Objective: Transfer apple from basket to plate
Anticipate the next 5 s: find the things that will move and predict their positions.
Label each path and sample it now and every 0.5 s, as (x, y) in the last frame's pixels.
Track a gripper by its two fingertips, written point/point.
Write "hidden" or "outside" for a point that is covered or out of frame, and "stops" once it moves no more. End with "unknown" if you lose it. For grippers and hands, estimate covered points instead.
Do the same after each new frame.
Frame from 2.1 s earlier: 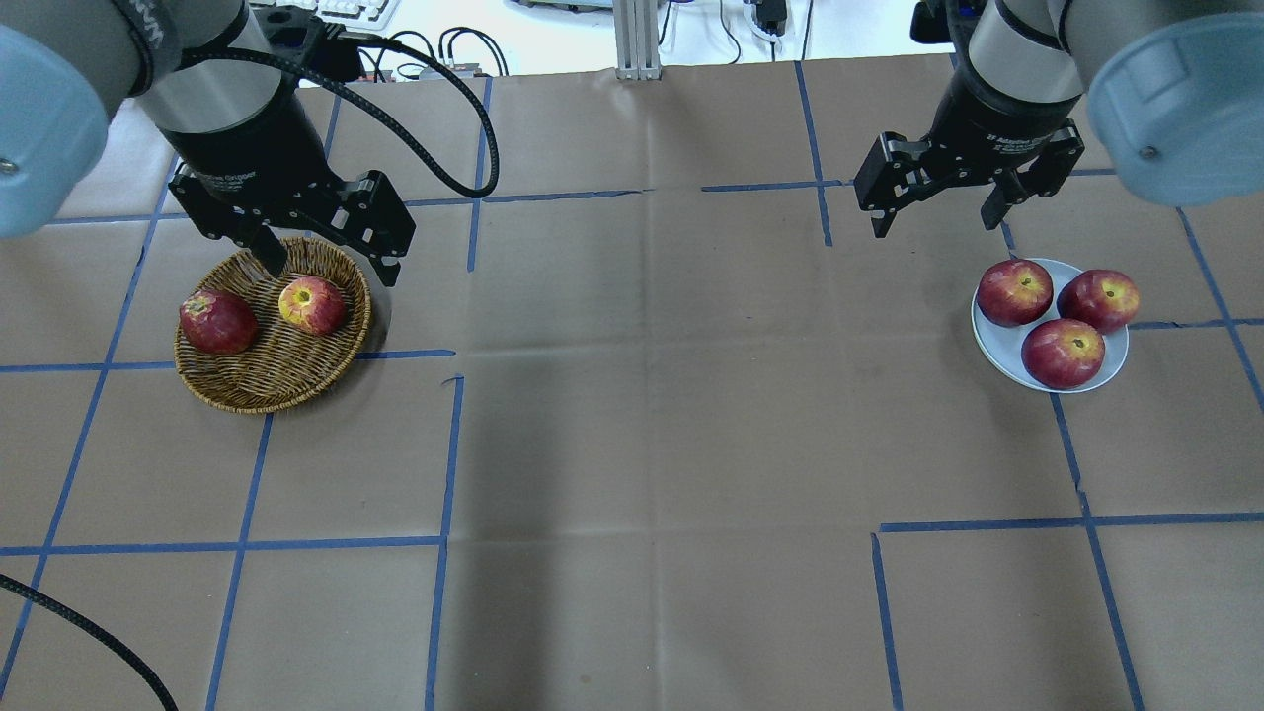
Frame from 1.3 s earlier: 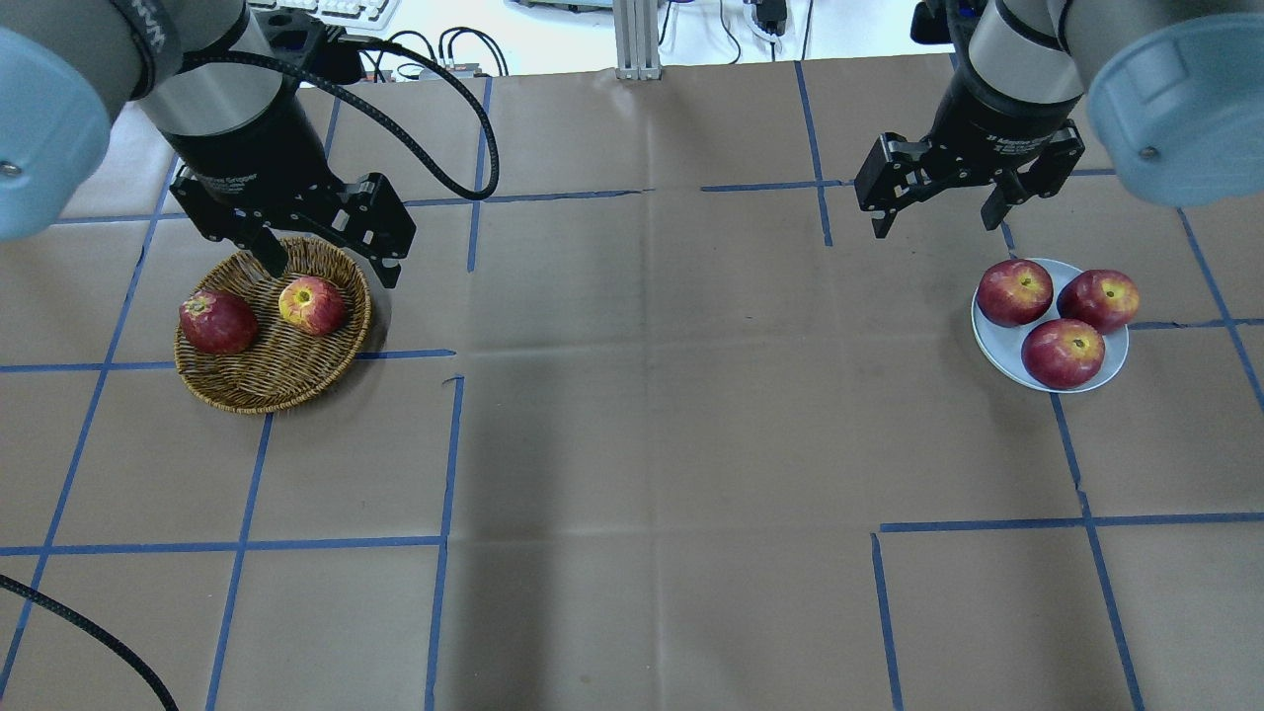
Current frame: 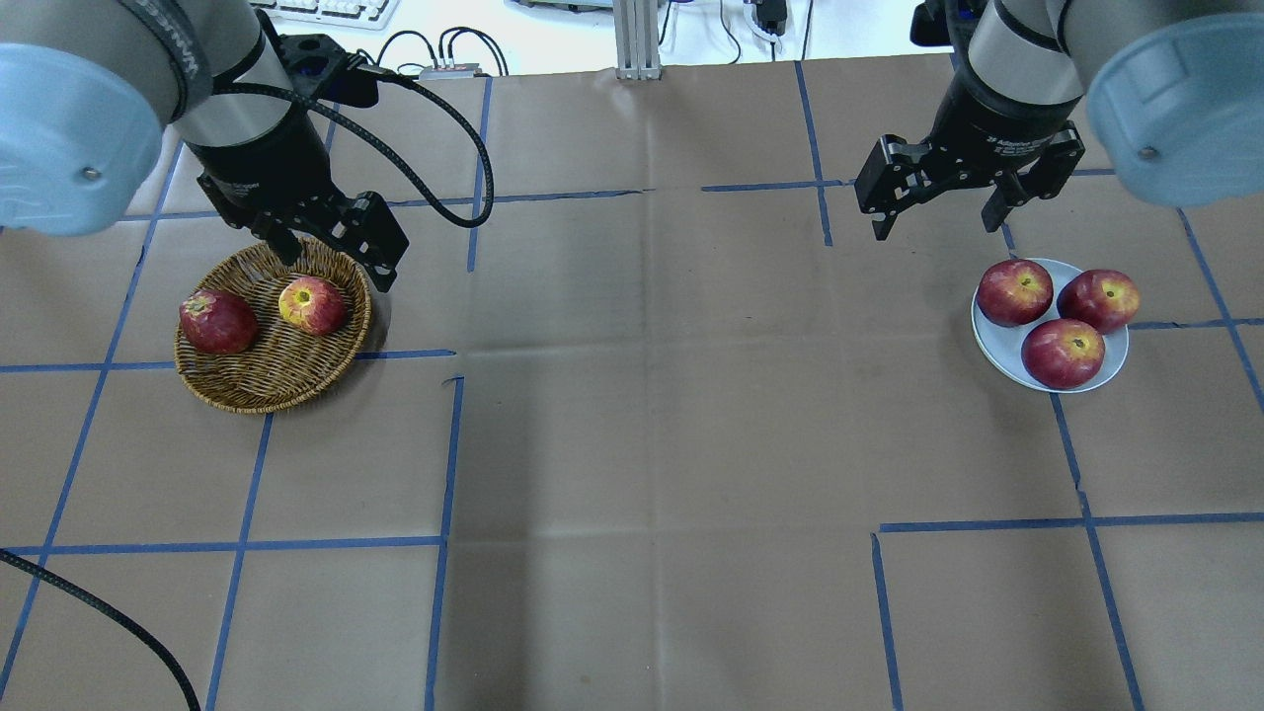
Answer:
yellow-red apple: (312, 304) (312, 304) (312, 304) (309, 304) (344, 302) (441, 297) (538, 292) (625, 297) (645, 302) stops
robot's left gripper: (297, 262)/(384, 285) (268, 263)/(331, 293) (275, 271)/(325, 300) (283, 289)/(329, 316) (292, 303)/(331, 324) (312, 283)/(344, 296) (477, 270)/(516, 278) (605, 298)/(644, 304) (630, 311)/(668, 316) (606, 279)/(675, 288) (443, 220)/(533, 233)

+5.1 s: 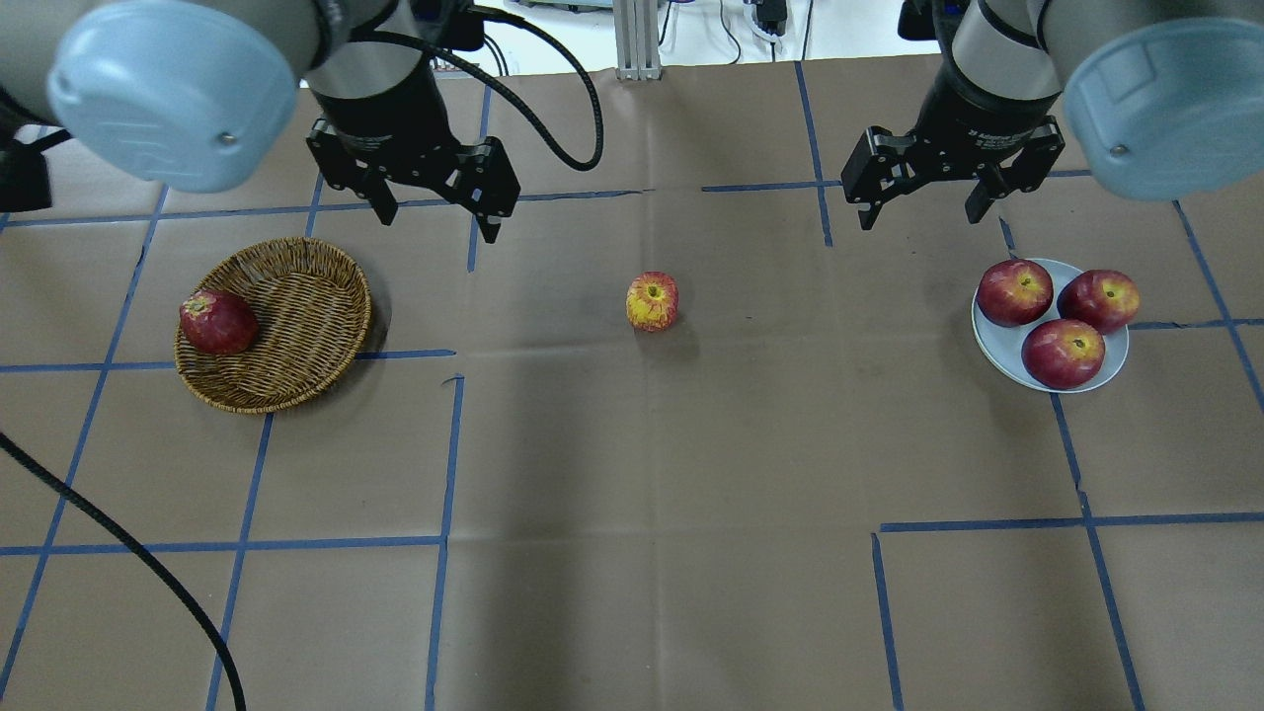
yellow-red apple: (654, 302) (654, 302) (654, 302) (654, 302) (655, 301) (657, 300) (751, 258) (883, 204) (1046, 235) (1096, 288) (1097, 296)
robot's left gripper: (396, 220)/(489, 235) (351, 234)/(447, 252) (350, 240)/(445, 257) (347, 244)/(442, 261) (343, 253)/(437, 269) stops
robot's right gripper: (866, 219)/(964, 214) (750, 217)/(840, 215) (633, 245)/(712, 247) (614, 288)/(685, 288) (625, 305)/(692, 305) (636, 304)/(683, 304) (673, 262)/(714, 263) (850, 210)/(898, 207) (1021, 240)/(1071, 236) (1066, 296)/(1113, 293) (1063, 300)/(1109, 297)

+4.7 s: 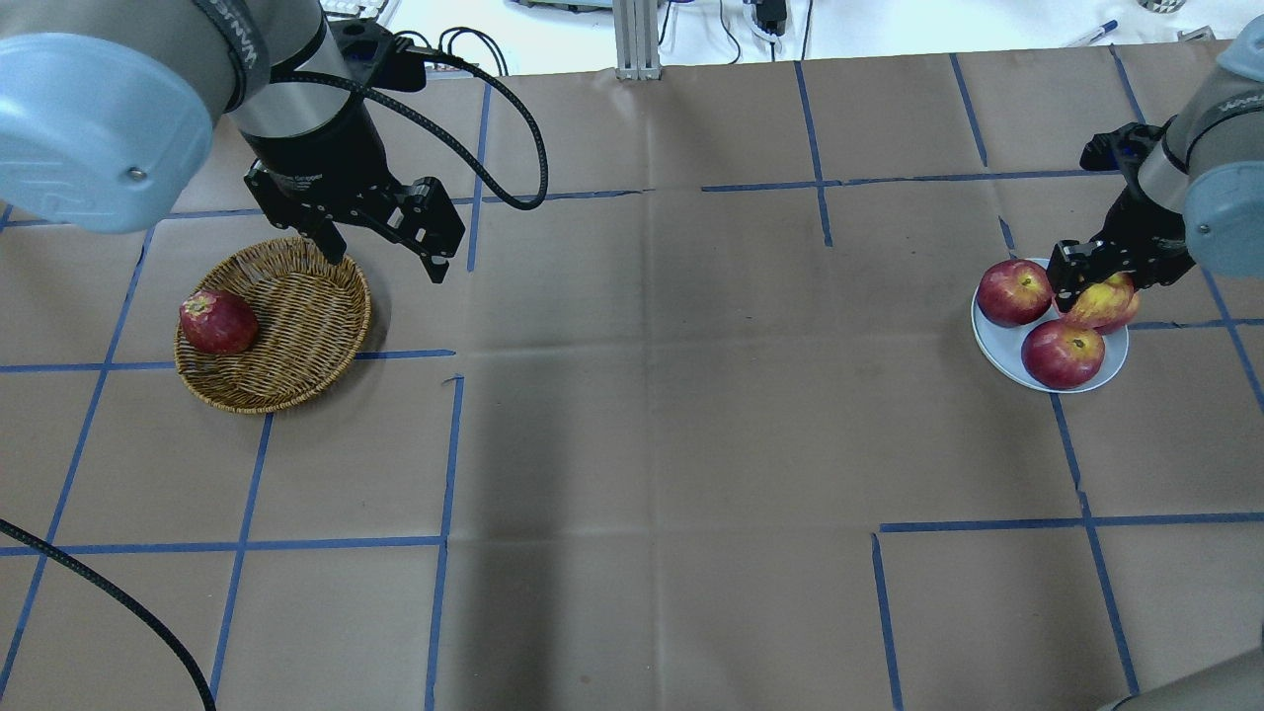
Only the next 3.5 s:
robot's right gripper: (1065, 301)/(1111, 298) (1062, 296)/(1108, 293) (1057, 294)/(1111, 290) (1064, 262)/(1147, 255) (1034, 201)/(1130, 195) (907, 193)/(1013, 189) (871, 214)/(980, 212) (876, 222)/(985, 218)

